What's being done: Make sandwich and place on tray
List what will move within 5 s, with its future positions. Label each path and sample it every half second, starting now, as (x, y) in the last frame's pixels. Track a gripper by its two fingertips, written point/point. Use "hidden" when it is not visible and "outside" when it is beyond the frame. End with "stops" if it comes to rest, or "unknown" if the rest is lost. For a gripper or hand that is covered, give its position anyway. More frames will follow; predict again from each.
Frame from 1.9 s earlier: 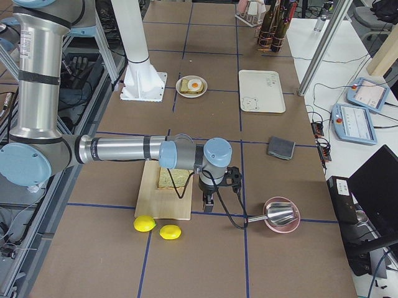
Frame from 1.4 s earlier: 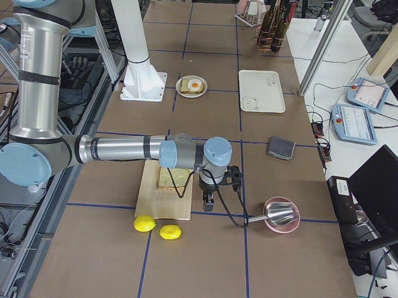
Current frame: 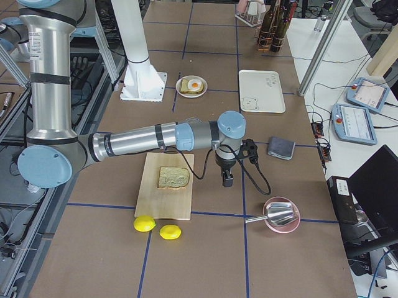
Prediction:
plain bread slice: (173, 178) (173, 178) (173, 178) (173, 178) (173, 178) (173, 178) (173, 178) (175, 170) (176, 163) (178, 156) (196, 123)
robot's right gripper: (220, 165)/(225, 184) (208, 159)/(212, 178) (191, 167)/(193, 185) (184, 174)/(185, 189) (181, 177)/(181, 189) (177, 182)/(178, 193) (178, 181)/(178, 191) (178, 183)/(179, 186) (177, 179)/(177, 180) (180, 159)/(180, 159) (201, 127)/(201, 128)

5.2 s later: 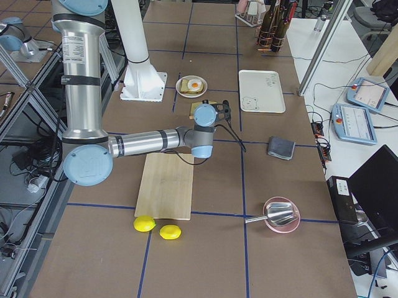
plain bread slice: (203, 110) (201, 87) (199, 83) (196, 82) stops
robot's left gripper: outside/(219, 4) outside/(219, 4) outside/(219, 4) outside/(219, 4) outside/(219, 4) outside/(219, 4) outside/(222, 1) outside outside (229, 24)/(222, 25) (211, 50)/(208, 53)
robot's right gripper: (208, 114)/(208, 115) (212, 88)/(212, 89) (200, 80)/(200, 81) (196, 83)/(196, 83) (196, 87)/(196, 87) (200, 85)/(202, 95) (216, 90)/(217, 103) (229, 109)/(233, 123) (226, 148)/(233, 165) (204, 186)/(209, 207) (196, 194)/(199, 216)

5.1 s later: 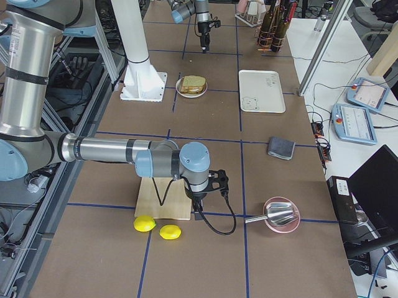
plain bread slice: (193, 81) (193, 81) (193, 81) (193, 81) (193, 81) (193, 82) (196, 80) (212, 72) (234, 75) (256, 78) (259, 81)
round white plate: (192, 87) (192, 87) (192, 87) (192, 87) (192, 87) (191, 87) (194, 85) (211, 77) (234, 79) (257, 82) (260, 85)
bread slice with fried egg: (192, 86) (192, 86) (192, 86) (192, 86) (192, 86) (192, 87) (195, 85) (212, 77) (234, 79) (257, 82) (260, 85)
robot's left gripper: (209, 53)/(206, 55) (201, 69)/(200, 72) (195, 75)/(195, 77) (192, 77)/(192, 79) (191, 79)/(191, 80) (191, 80)/(191, 81) (194, 79)/(194, 79) (211, 70)/(211, 70) (237, 67)/(237, 67) (256, 73)/(256, 73) (261, 77)/(262, 78)
robot's right gripper: (196, 194)/(198, 216) (191, 197)/(192, 219) (190, 199)/(191, 221) (189, 200)/(190, 222) (188, 200)/(189, 223) (188, 201)/(189, 223) (188, 202)/(188, 224) (187, 203)/(188, 225) stops

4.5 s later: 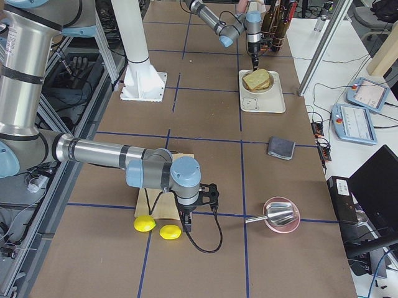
plain bread slice: (256, 78) (259, 81) (262, 84) stops
round white plate: (257, 82) (260, 85) (262, 87) stops
bread slice with fried egg: (257, 82) (260, 85) (262, 87) stops
robot's left gripper: (256, 73)/(256, 73) (261, 77)/(262, 78) (263, 75)/(263, 77) (260, 57)/(260, 62) (251, 32)/(248, 38) (241, 9)/(236, 15) outside/(223, 3) outside/(213, 1) outside/(213, 1) stops
robot's right gripper: (187, 205)/(187, 227) (186, 205)/(186, 228) (185, 207)/(185, 229) (185, 207)/(184, 230) (186, 206)/(186, 229) (194, 202)/(196, 225) (200, 199)/(202, 221) (199, 196)/(200, 218) stops

